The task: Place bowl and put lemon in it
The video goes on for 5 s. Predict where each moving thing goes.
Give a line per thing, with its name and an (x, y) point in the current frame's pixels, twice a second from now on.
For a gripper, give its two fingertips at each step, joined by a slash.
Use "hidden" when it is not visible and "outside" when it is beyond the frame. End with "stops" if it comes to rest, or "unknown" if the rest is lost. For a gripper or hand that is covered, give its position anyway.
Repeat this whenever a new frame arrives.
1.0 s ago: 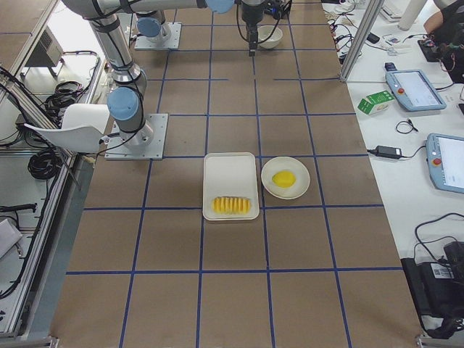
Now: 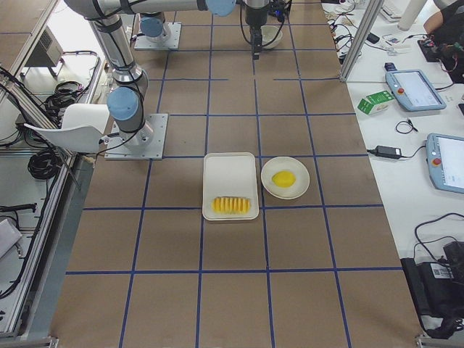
white bowl: (269, 37) (269, 37) (269, 37) (269, 37) (269, 37) (269, 36) hidden hidden (259, 69) stops
yellow lemon: (283, 178) (283, 178) (283, 178) (283, 178) (283, 178) (283, 178) (273, 151) (263, 124) (258, 96) (259, 62) (260, 51)
right gripper: (256, 59)/(256, 55) (267, 101)/(267, 95) (278, 143)/(277, 135) (285, 168)/(284, 159) (287, 177)/(286, 167) (290, 186)/(289, 175) (280, 159)/(279, 149) (270, 132)/(269, 122) (262, 104)/(262, 94) (262, 70)/(262, 61) (262, 58)/(262, 49)
left gripper: outside outside (270, 34)/(270, 30) (269, 33)/(269, 29) (268, 32)/(268, 29) (268, 31)/(268, 28) (263, 41)/(263, 38) (260, 47)/(260, 44) outside outside outside

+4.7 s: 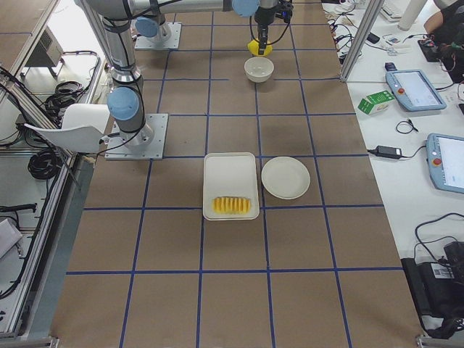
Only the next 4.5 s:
yellow lemon: (260, 47) (260, 54) (260, 60) (260, 65) (259, 68) stops
right gripper: (262, 54)/(262, 46) (262, 60)/(262, 52) (262, 66)/(262, 58) (262, 67)/(262, 60) (260, 63)/(260, 56) (259, 59)/(259, 53) (248, 39)/(248, 33) (249, 43)/(249, 38) (252, 52)/(252, 46) (254, 59)/(254, 54)

